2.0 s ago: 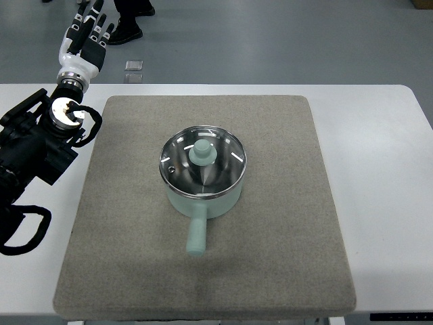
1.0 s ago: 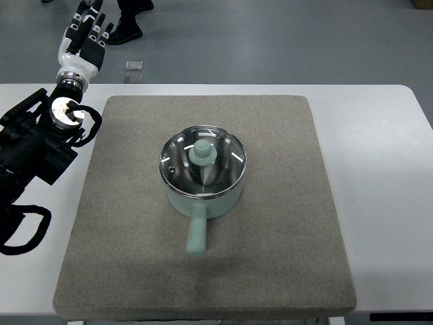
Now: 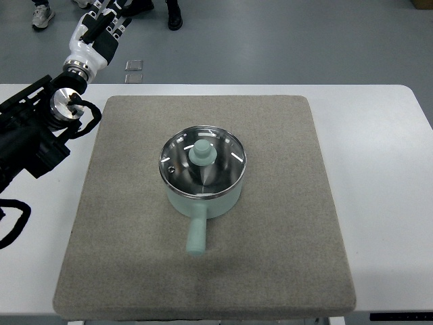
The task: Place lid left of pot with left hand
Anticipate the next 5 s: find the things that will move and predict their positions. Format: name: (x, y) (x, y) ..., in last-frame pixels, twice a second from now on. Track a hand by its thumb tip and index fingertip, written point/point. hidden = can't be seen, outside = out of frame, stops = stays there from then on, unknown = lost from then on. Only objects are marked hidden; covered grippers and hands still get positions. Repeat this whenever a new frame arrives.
white and black robot hand: (123, 0)/(104, 0) (147, 1)/(130, 0) (200, 46)/(199, 9) (213, 107)/(250, 53) (204, 138)/(259, 100) (190, 150)/(252, 127) (181, 144)/(244, 127) (175, 148)/(240, 138) (181, 151)/(243, 140) (185, 154)/(247, 142) (191, 158)/(254, 145)

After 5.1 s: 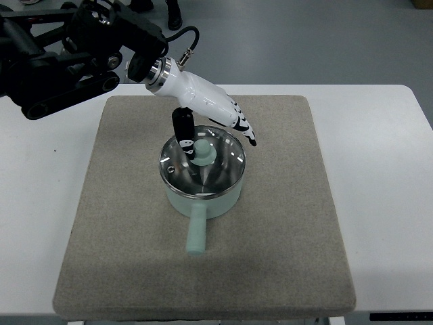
glass lid with mint green knob: (203, 161) (203, 161) (203, 161) (203, 161) (203, 161) (203, 161) (204, 162) (205, 161) (207, 159) (211, 152) (194, 136)
white and black robot hand: (191, 158)/(255, 145) (190, 152)/(254, 140) (188, 150)/(251, 140) (188, 152)/(248, 143) (191, 153)/(239, 148) (192, 154)/(237, 149) (194, 154)/(229, 151) (197, 152)/(223, 151) (199, 148)/(221, 147) (204, 141)/(225, 140) (186, 126)/(206, 123)

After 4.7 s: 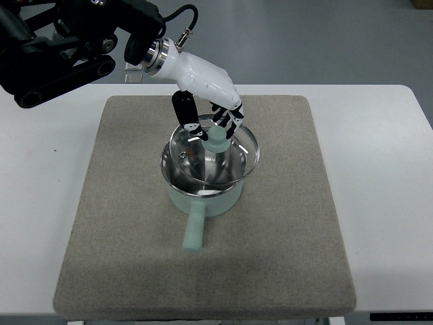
glass lid with mint green knob: (214, 150) (181, 127) (147, 105) (131, 105) (133, 124) (134, 136) (132, 141) (131, 146) stops
white and black robot hand: (206, 139)/(228, 137) (172, 118)/(192, 114) (138, 97)/(157, 90) (122, 99)/(139, 91) (124, 119)/(140, 110) (125, 131)/(140, 122) (124, 137)/(139, 128) (121, 140)/(141, 128) (121, 135)/(148, 111) (125, 116)/(157, 71) (138, 47)/(114, 2)

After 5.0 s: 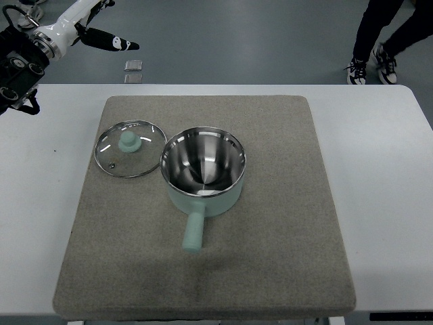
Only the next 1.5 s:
white and black robot hand: (138, 47)/(114, 2) (129, 19)/(105, 1) (113, 8)/(86, 0) (112, 13)/(91, 9)

